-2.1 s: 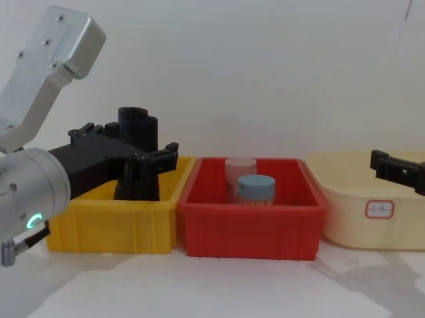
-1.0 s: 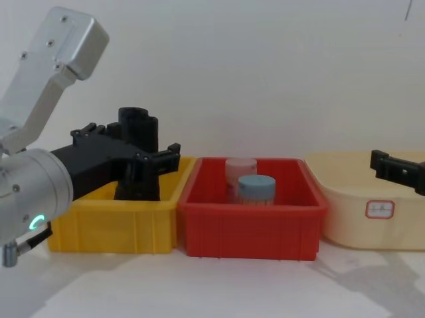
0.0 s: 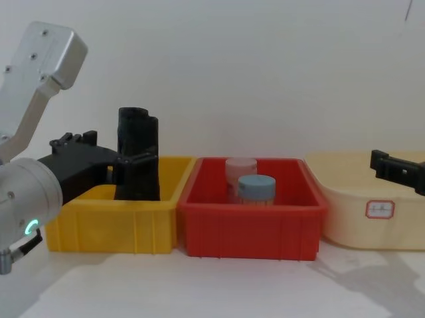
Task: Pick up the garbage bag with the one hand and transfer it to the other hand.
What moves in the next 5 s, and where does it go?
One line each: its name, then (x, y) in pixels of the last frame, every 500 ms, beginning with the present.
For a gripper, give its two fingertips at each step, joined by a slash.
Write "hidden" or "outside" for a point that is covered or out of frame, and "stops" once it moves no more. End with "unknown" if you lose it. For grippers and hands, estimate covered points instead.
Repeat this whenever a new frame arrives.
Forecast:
black garbage bag roll: (138, 177) (138, 177) (138, 177) (137, 172) (137, 167) (145, 116) (190, 81) (258, 85) (305, 98) (322, 101) (325, 102)
robot's left gripper: (100, 136)/(156, 153) (98, 143)/(152, 156) (112, 142)/(164, 152) (128, 137)/(172, 144) (133, 122)/(160, 126) (141, 72)/(165, 75) (189, 33)/(212, 36) (264, 37)/(288, 38) (307, 50)/(331, 50) (324, 53)/(349, 53) (330, 54)/(354, 54)
robot's right gripper: (373, 154)/outside (373, 154)/outside (373, 154)/outside (373, 154)/outside (373, 154)/outside (373, 154)/outside (373, 154)/outside (373, 154)/outside (373, 154)/outside (372, 154)/outside (348, 133)/(405, 120)

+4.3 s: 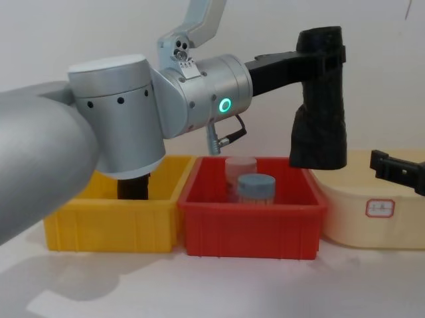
black garbage bag roll: (320, 101) (324, 102) (328, 103) (331, 103) (331, 103) (331, 103) (334, 102) (337, 101) (355, 99) (412, 105) (422, 172)
robot's left gripper: (320, 52)/(344, 52) (328, 54)/(353, 54) (331, 54)/(355, 54) (332, 54)/(356, 54) (332, 54)/(357, 54) (332, 54)/(356, 54) (332, 54)/(356, 54) (327, 54)/(362, 54) (317, 54)/(373, 54) stops
robot's right gripper: (373, 154)/outside (359, 140)/(418, 128) (327, 129)/(381, 117) (305, 132)/(356, 119) (310, 128)/(360, 116) (302, 131)/(348, 120) (302, 130)/(329, 125) (305, 127)/(329, 122) (330, 123)/(355, 120) (393, 117)/(418, 117) outside

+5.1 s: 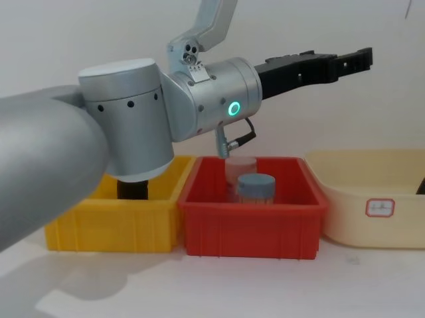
toothpick jar with blue lid: (256, 207) (256, 207) (256, 207) (256, 207) (256, 207) (256, 207) (256, 207) (256, 207) (256, 207) (262, 196) (270, 181)
robot's left gripper: (317, 55)/(372, 55) (280, 48)/(334, 48) (213, 48)/(266, 48) (136, 58)/(189, 58) (72, 69)/(128, 68) (50, 73)/(108, 72) (44, 74)/(101, 73) stops
robot's right gripper: outside outside (352, 124)/(405, 122) (274, 123)/(324, 118) (243, 141)/(292, 132) (250, 160)/(295, 150) (241, 171)/(283, 158) (236, 178)/(277, 165) (238, 178)/(279, 166) (242, 184)/(270, 175) (248, 173)/(275, 164)

